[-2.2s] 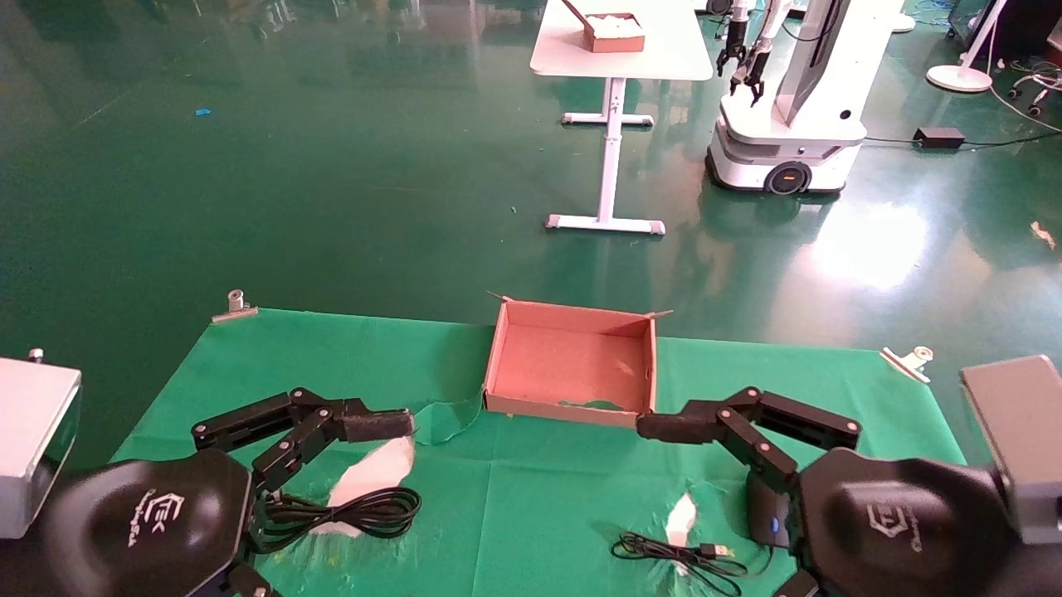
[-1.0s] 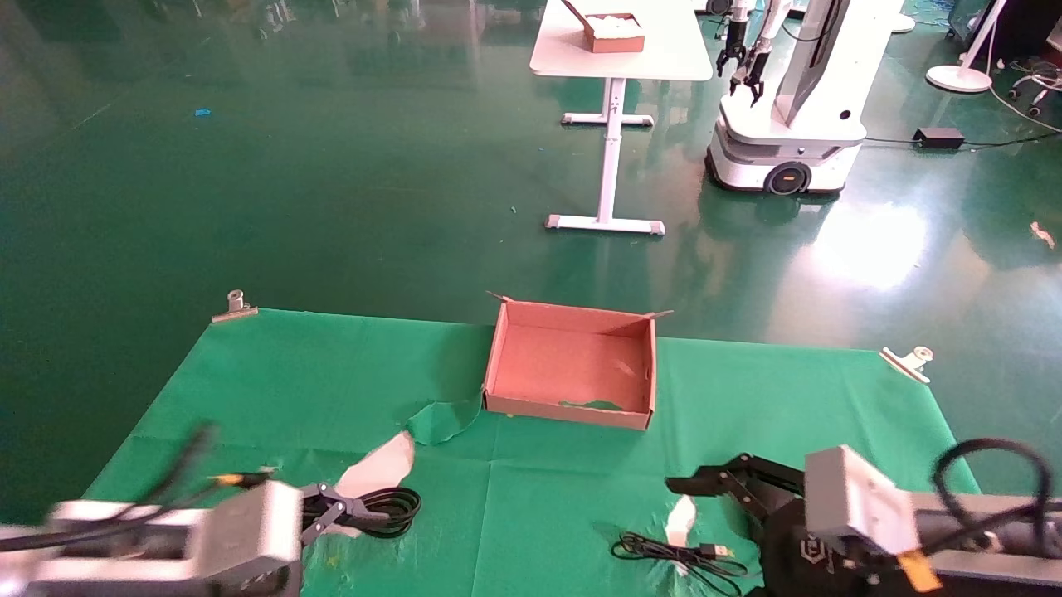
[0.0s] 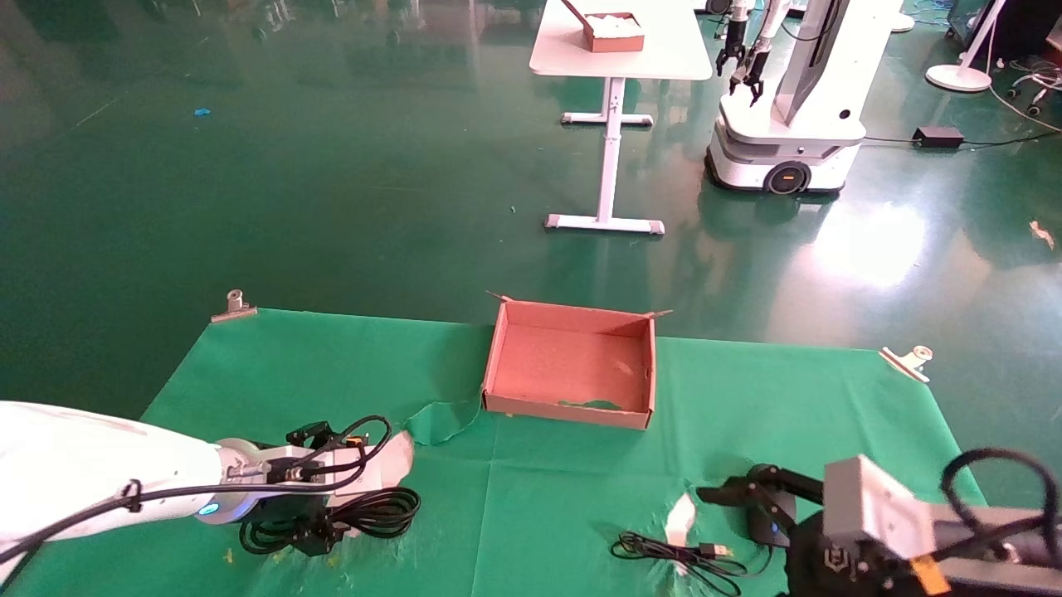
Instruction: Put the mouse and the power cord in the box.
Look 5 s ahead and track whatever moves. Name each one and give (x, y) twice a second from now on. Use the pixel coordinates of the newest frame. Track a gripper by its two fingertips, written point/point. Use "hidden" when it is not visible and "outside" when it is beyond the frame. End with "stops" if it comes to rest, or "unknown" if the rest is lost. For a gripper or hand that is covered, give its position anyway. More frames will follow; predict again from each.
coiled black power cord: (334, 516) (334, 516) (334, 516) (334, 515) (334, 508) (356, 475) (393, 427) (430, 378) (574, 353) (573, 366) (574, 390)
black wired mouse: (770, 506) (770, 506) (770, 506) (770, 506) (770, 506) (774, 497) (780, 481) (787, 466) (813, 415) (808, 414) (772, 374)
robot's left gripper: (345, 528)/(347, 464) (345, 526)/(347, 463) (345, 526)/(347, 463) (346, 525)/(348, 464) (348, 518)/(350, 471) (351, 505)/(352, 483) (354, 489)/(354, 479) (449, 384)/(448, 375) (561, 354)/(562, 345) (570, 358)/(572, 348) (539, 339)/(540, 315)
robot's right gripper: outside/(702, 504) (691, 579)/(697, 504) (686, 564)/(693, 496) (681, 557)/(690, 492) (680, 551)/(686, 500) (678, 538)/(681, 514) (681, 517)/(682, 510) (730, 395)/(731, 391) (815, 324)/(817, 320) (813, 300)/(816, 295) (786, 274)/(788, 270)

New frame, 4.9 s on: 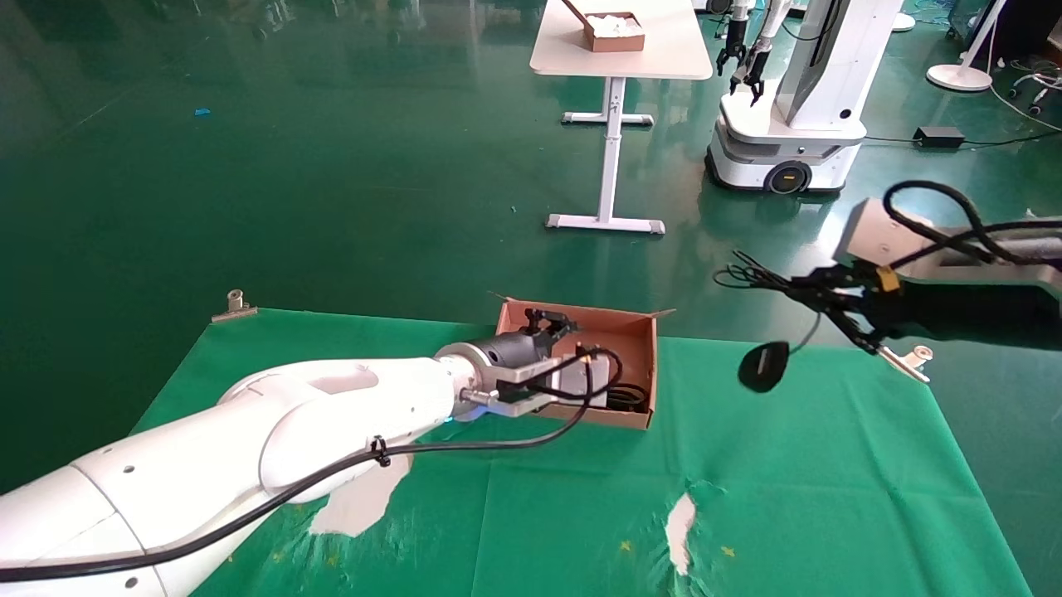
black wired mouse: (763, 366) (727, 374) (601, 349) (585, 364) stops
robot's left gripper: (555, 348)/(557, 328) (428, 342)/(419, 301) (386, 378)/(372, 323) (383, 381)/(369, 323) (383, 381)/(369, 323) (383, 381)/(369, 323) (383, 381)/(369, 323) (384, 399)/(368, 342) (408, 462)/(384, 404) (444, 501)/(418, 437) (454, 528)/(434, 439)
robot's right gripper: (794, 279)/(796, 274) (711, 264)/(713, 260) (583, 260)/(584, 256) (576, 307)/(577, 303) (579, 312)/(580, 303) (570, 347)/(578, 316) (561, 387)/(583, 334) (571, 414)/(602, 346) (610, 483)/(633, 381) (648, 571)/(656, 428) (648, 571)/(656, 428)

